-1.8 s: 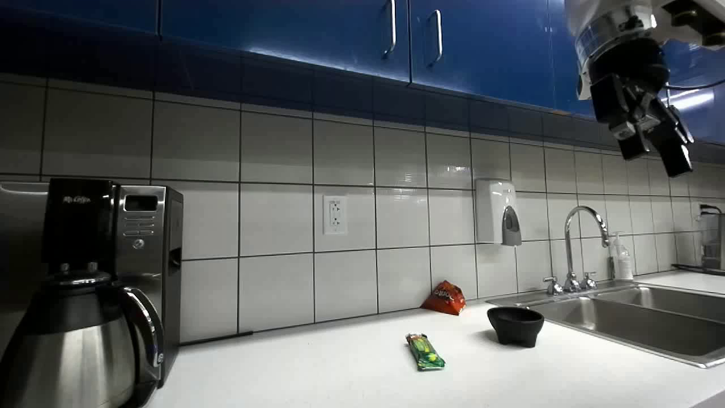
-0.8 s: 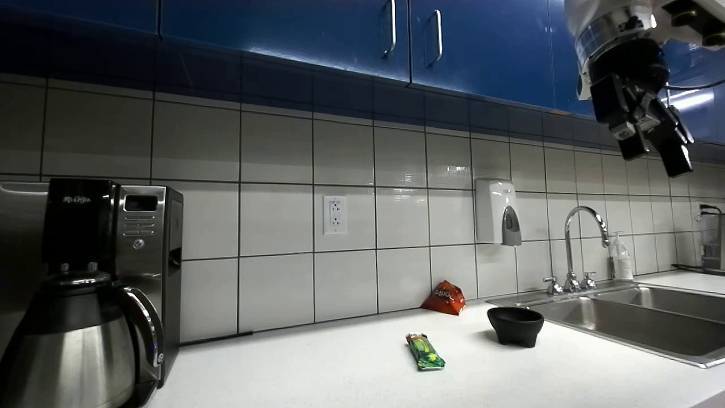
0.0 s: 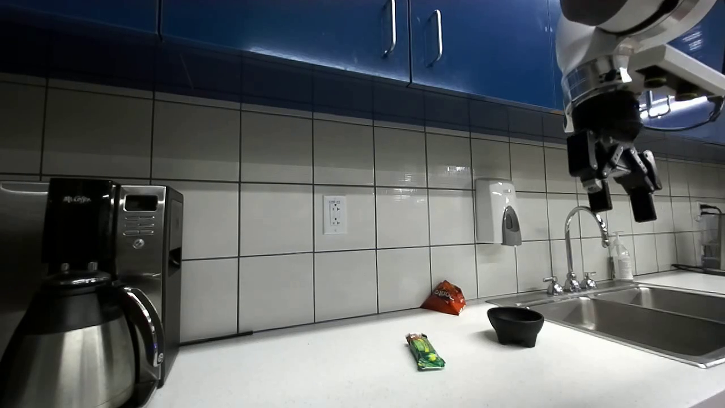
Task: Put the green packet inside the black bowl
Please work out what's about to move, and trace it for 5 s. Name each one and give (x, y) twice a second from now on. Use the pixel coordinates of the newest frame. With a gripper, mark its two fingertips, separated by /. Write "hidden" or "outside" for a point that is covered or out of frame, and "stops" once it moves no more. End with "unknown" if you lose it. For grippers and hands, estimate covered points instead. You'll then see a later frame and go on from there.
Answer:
gripper: (643, 220)/(606, 211) (609, 259)/(573, 256) (581, 283)/(546, 285) (550, 295)/(515, 299) (508, 301)/(474, 305) (484, 318)/(448, 323) (467, 330)/(431, 335) (450, 336)/(413, 340) (444, 341)/(407, 344) stops

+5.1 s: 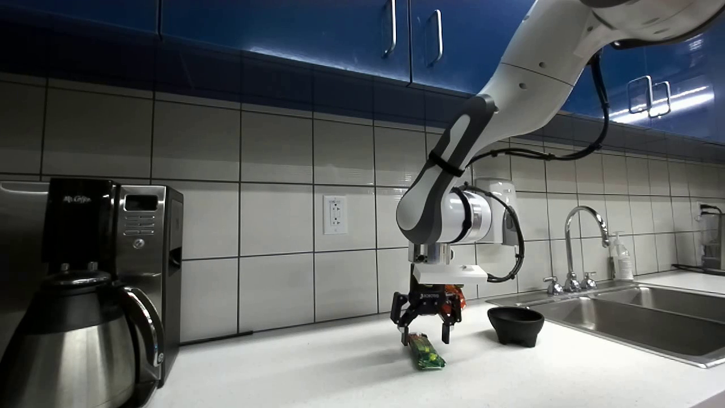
green snack packet: (425, 351) (425, 351) (425, 351) (425, 351) (425, 352) (425, 348) (428, 338) (439, 328) (456, 317) (475, 309) (491, 310)
gripper: (443, 341)/(407, 344) (443, 342)/(407, 345) (444, 346)/(407, 349) (444, 351)/(407, 354) (431, 354)/(414, 355) (429, 352)/(414, 354) (430, 339)/(414, 340) (442, 330)/(427, 331) (458, 318)/(443, 318) (483, 307)/(467, 307) (504, 308)/(487, 307)

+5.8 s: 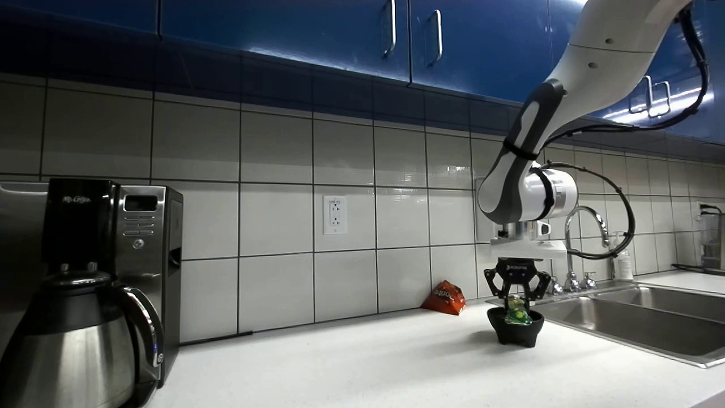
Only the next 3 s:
gripper: (526, 315)/(507, 314) (536, 311)/(497, 309) (532, 306)/(492, 304) (525, 300)/(484, 296) (538, 303)/(494, 299) (545, 304)/(499, 301) (548, 306)/(502, 303)

